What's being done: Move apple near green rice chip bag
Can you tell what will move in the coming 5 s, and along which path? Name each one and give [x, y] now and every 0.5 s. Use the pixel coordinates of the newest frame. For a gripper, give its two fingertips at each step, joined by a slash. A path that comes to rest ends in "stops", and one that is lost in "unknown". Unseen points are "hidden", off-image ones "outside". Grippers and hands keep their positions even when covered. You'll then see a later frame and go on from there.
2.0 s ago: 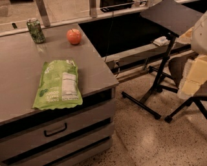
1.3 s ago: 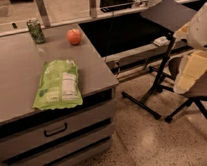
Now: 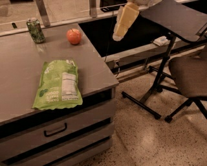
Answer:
robot gripper: [116, 39]/[118, 0] [116, 38]/[118, 0] [109, 33]/[112, 0] [100, 25]/[105, 0] [93, 24]/[99, 0] [86, 27]/[93, 1] [79, 33]/[87, 5] [75, 37]/[85, 13] [74, 41]/[84, 19] [74, 44]/[85, 24] [72, 46]/[83, 26]

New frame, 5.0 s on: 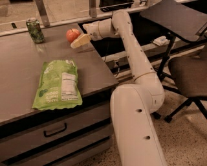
red apple: [73, 36] [74, 36] [74, 35] [73, 34] [73, 35] [74, 37] [76, 41] [77, 48] [77, 55] stops
robot gripper: [72, 46]/[83, 26] [69, 48]/[79, 28] [69, 46]/[75, 30] [70, 43]/[73, 30] [71, 43]/[72, 31] [72, 45]/[73, 32] [74, 49]/[75, 36] [76, 56]/[77, 43] [77, 64]/[78, 50] [77, 63]/[78, 49] [80, 66]/[79, 47]

